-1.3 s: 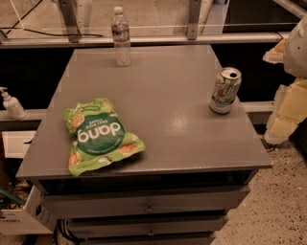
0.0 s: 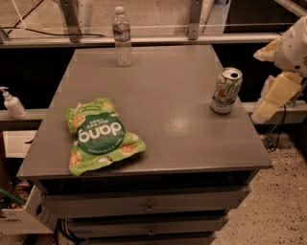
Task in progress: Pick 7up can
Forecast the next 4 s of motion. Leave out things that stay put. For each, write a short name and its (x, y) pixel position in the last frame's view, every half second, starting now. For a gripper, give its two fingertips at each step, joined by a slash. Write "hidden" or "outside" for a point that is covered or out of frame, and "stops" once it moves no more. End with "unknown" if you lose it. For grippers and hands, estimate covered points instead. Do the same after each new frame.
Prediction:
7up can: (225, 90) (225, 90) (225, 90) (225, 90) (224, 89) (223, 88) (224, 86) (226, 82) (227, 72)
robot gripper: (255, 120)/(255, 56) (248, 112)/(251, 56) (239, 109)/(244, 59) (231, 106)/(237, 63) (228, 103)/(233, 69) (225, 99)/(229, 76) (225, 97)/(228, 77) (227, 94)/(230, 73) (229, 85)/(233, 64)

